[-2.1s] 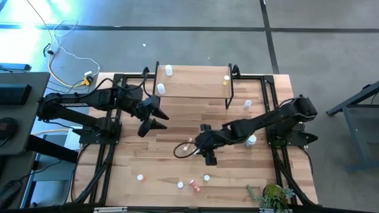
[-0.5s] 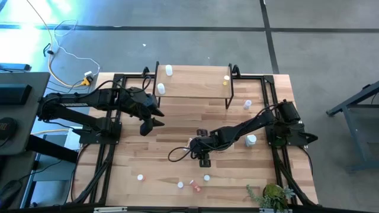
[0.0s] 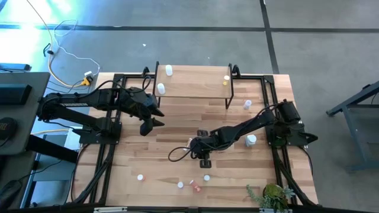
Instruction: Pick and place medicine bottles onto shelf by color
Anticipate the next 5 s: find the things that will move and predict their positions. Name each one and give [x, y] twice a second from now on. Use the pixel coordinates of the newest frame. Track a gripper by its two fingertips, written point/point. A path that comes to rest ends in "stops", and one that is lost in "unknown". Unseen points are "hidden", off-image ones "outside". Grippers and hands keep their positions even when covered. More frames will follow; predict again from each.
small green bottle with white cap: hidden [198, 132] [202, 113] [210, 82] [221, 58] [225, 52] hidden hidden hidden hidden hidden
robot's left gripper: [164, 116]/[164, 125] [164, 116]/[164, 125] [164, 112]/[165, 121] [165, 101]/[167, 110] [162, 90]/[166, 98] stops
robot's right gripper: [195, 156]/[195, 152] [196, 145]/[196, 141] [201, 114]/[202, 110] [210, 82]/[212, 79] [221, 57]/[224, 54] [225, 49]/[228, 47] [217, 61]/[220, 60] [216, 69]/[219, 67] [216, 71]/[219, 69] [218, 73]/[221, 71] [217, 74]/[222, 71]

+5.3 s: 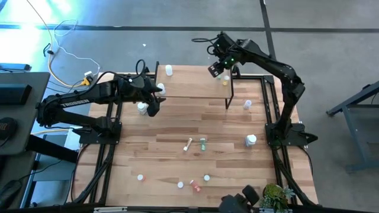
large white bottle: [143, 108] hidden hidden [143, 108] [143, 108] hidden hidden hidden hidden [138, 73] [153, 75]
robot's left gripper: [162, 90]/[166, 99] [157, 94]/[161, 103] [141, 105]/[146, 113] [134, 107]/[142, 113] [136, 104]/[144, 109] [137, 104]/[145, 109] [139, 105]/[144, 109] [140, 107]/[145, 110] [138, 96]/[143, 99] [133, 72]/[139, 76] [150, 56]/[155, 61]
robot's right gripper: [216, 70]/[221, 66] [218, 66]/[223, 62] [219, 55]/[224, 52] stops

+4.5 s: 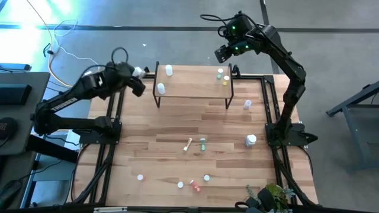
large white bottle: [138, 73] [153, 75] [168, 77] [176, 78] stops
robot's left gripper: [133, 72]/[139, 76] [150, 56]/[155, 61] [170, 66]/[173, 72] [174, 74]/[176, 80] [173, 75]/[175, 80] [171, 73]/[174, 81] [169, 68]/[173, 77] [166, 78]/[168, 87] [164, 101]/[165, 109] [162, 111]/[165, 119] [160, 126]/[163, 134]
robot's right gripper: [220, 53]/[226, 50] [220, 53]/[226, 50] [220, 54]/[226, 50] [220, 54]/[226, 50] [220, 54]/[226, 50] [223, 60]/[228, 56] [225, 66]/[231, 62] [220, 81]/[225, 76] [221, 97]/[226, 91] [220, 119]/[225, 115] [206, 135]/[210, 131]

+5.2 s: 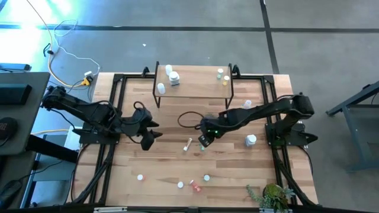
small green bottle with white cap: [203, 144] [203, 144] [203, 145] [204, 144] [204, 141] [205, 138] hidden [188, 85] [184, 87] stops
robot's left gripper: [159, 126]/[163, 134] [159, 125]/[163, 134] [159, 125]/[162, 134] [159, 125]/[162, 134] [158, 125]/[161, 134] [157, 118]/[161, 127] [155, 102]/[160, 111] [154, 97]/[159, 106] stops
robot's right gripper: [205, 139]/[210, 135] [200, 140]/[206, 137] [200, 142]/[205, 140] [202, 142]/[205, 141] [203, 143]/[206, 141] [197, 130]/[200, 128] [185, 105]/[188, 103] [186, 85]/[190, 82] [180, 87]/[183, 83] [176, 87]/[179, 84] [177, 86]/[179, 83]

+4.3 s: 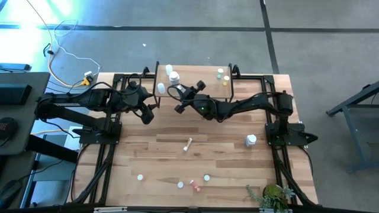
robot's left gripper: [154, 95]/[159, 104] [154, 95]/[159, 104] [153, 95]/[158, 104] [153, 95]/[158, 104] [153, 95]/[158, 104] [155, 101]/[159, 110] [151, 114]/[153, 123] [146, 141]/[148, 151] [139, 163]/[140, 174] [139, 170]/[141, 180] [140, 169]/[142, 179]
robot's right gripper: [177, 89]/[180, 85] [176, 85]/[179, 82] [177, 86]/[180, 82] [177, 86]/[181, 82] [177, 85]/[181, 81] [179, 85]/[183, 81] [187, 89]/[192, 85] [189, 97]/[194, 93] [187, 110]/[192, 105] [187, 114]/[191, 109] [188, 116]/[192, 111]

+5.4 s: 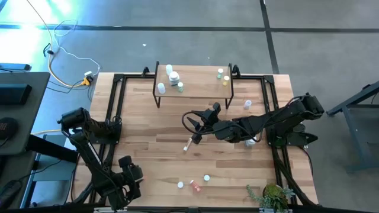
small pink bottle with white cap: [142, 178] [144, 172] [147, 166] [150, 154] [155, 119] [158, 86] [165, 70] [179, 63] hidden hidden hidden
robot's left gripper: [140, 170]/[143, 178] [140, 172]/[141, 177] [141, 171]/[143, 176] [152, 153]/[153, 157] [159, 117]/[161, 122] [158, 81]/[160, 86] [163, 61]/[165, 66] [178, 60]/[180, 64] [188, 70]/[189, 74] [191, 81]/[191, 85] [191, 82]/[192, 86]
robot's right gripper: [187, 118]/[191, 112] [187, 118]/[191, 112] [187, 118]/[191, 113] [188, 110]/[192, 105] [192, 91]/[196, 87] [196, 77]/[201, 74] [201, 68]/[206, 66] [205, 63]/[210, 61] [211, 59]/[216, 57] [212, 61]/[217, 59] [213, 63]/[218, 61]

